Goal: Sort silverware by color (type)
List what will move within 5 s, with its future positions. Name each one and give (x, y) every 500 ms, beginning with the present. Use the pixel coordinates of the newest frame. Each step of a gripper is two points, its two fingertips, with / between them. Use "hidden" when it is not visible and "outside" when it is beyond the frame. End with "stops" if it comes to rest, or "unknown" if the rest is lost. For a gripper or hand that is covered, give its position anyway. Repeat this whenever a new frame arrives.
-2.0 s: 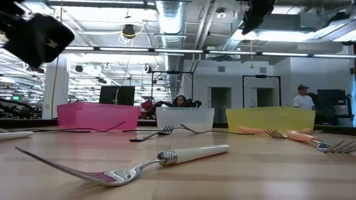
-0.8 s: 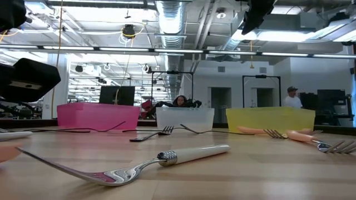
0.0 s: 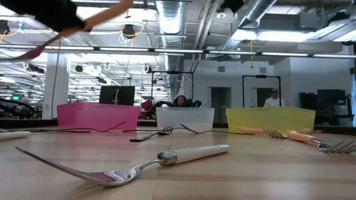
peach-handled fork: (66, 33) (89, 21) (113, 9) (122, 8) (125, 10) (125, 11) (125, 11) (130, 36) (142, 52) (140, 45) (126, 59)
robot's left gripper: (88, 28)/(87, 26) outside outside outside outside outside outside (139, 8)/(137, 2) (124, 12)/(124, 2) outside outside
robot's right gripper: outside/(221, 6) outside outside/(191, 0) outside/(164, 2) outside outside outside outside/(134, 2) (139, 28)/(140, 30) (144, 19)/(147, 22) (127, 42)/(130, 43)

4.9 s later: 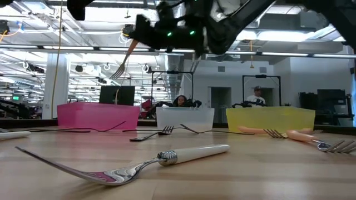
peach-handled fork: (128, 54) (116, 80) (107, 101) (111, 104) (111, 104) (110, 107) hidden hidden hidden hidden hidden
robot's left gripper: outside outside outside outside outside outside outside outside outside (110, 1)/outside (108, 17)/(106, 4)
robot's right gripper: (130, 36)/(133, 37) (111, 65)/(115, 66) (105, 80)/(108, 81) (102, 84)/(112, 87) (100, 90)/(110, 92) (102, 96)/(114, 95) (111, 103)/(121, 100) (115, 103)/(122, 96) (134, 77)/(137, 73) (188, 34)/(187, 34) (254, 21)/(252, 28)

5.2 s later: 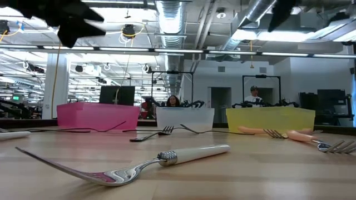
robot's left gripper: (105, 33)/(104, 21) (100, 78)/(101, 74) (89, 112)/(90, 112) (87, 116)/(87, 117) (91, 109)/(91, 108) (105, 90)/(105, 88) (111, 55)/(111, 48) (98, 57)/(98, 50) (81, 89)/(81, 87) (61, 108)/(61, 110) (51, 111)/(50, 114)
robot's right gripper: (272, 26)/(270, 33) (275, 29)/(273, 40) (268, 34)/(263, 44) (240, 29)/(236, 38) (235, 19)/(230, 29) (240, 9)/(232, 20) outside outside outside/(275, 13) stops

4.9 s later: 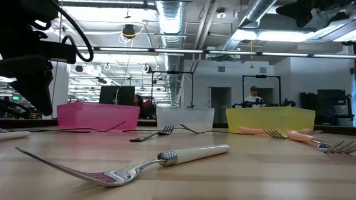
dark all-metal fork: (43, 131) (43, 131) (43, 131) (43, 131) (43, 131) (42, 131) (56, 115) (81, 87) (106, 60) (154, 33) (200, 46)
robot's left gripper: (52, 111)/(52, 113) (50, 114)/(49, 117) (48, 121)/(47, 122) (49, 120)/(47, 123) (42, 125)/(38, 128) (36, 133)/(34, 134) (40, 127)/(40, 127) (69, 103)/(69, 103) (112, 58)/(112, 58) (157, 30)/(157, 30) (204, 41)/(204, 41)

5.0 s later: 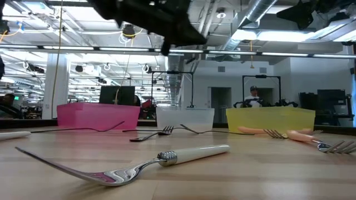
dark all-metal fork: (200, 46) (221, 29) (222, 28) (222, 28) (222, 29) (235, 31) (258, 66) (260, 89) (267, 103) (268, 109) (268, 111)
robot's left gripper: (204, 41)/(204, 41) (222, 20)/(222, 20) (224, 15)/(224, 15) (225, 15)/(225, 15) (224, 15)/(224, 15) (222, 28)/(227, 19) (219, 34)/(224, 22) stops
robot's right gripper: outside/(276, 17) (260, 4)/(257, 18) (231, 3)/(230, 16) (223, 3)/(222, 15) (223, 7)/(223, 8) (234, 21)/(234, 22) (253, 67)/(253, 67) (254, 87)/(254, 87) (261, 103)/(261, 102) (263, 111)/(263, 110) (264, 114)/(264, 112)

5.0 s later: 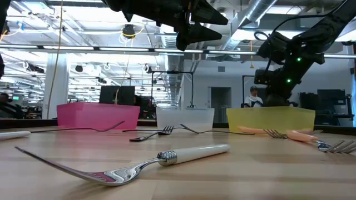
robot's left gripper: (220, 34)/(225, 22) (220, 34)/(225, 22) (183, 56)/(184, 44) (106, 53)/(101, 31) (140, 55)/(144, 45) (146, 45)/(146, 34) (133, 25)/(131, 12) (133, 27)/(132, 15) (133, 28)/(132, 17) stops
robot's right gripper: (264, 114)/(264, 112) (262, 113)/(262, 111) (250, 76)/(253, 72) (252, 51)/(256, 50) (255, 57)/(258, 58) (291, 59)/(281, 67) outside outside outside outside outside

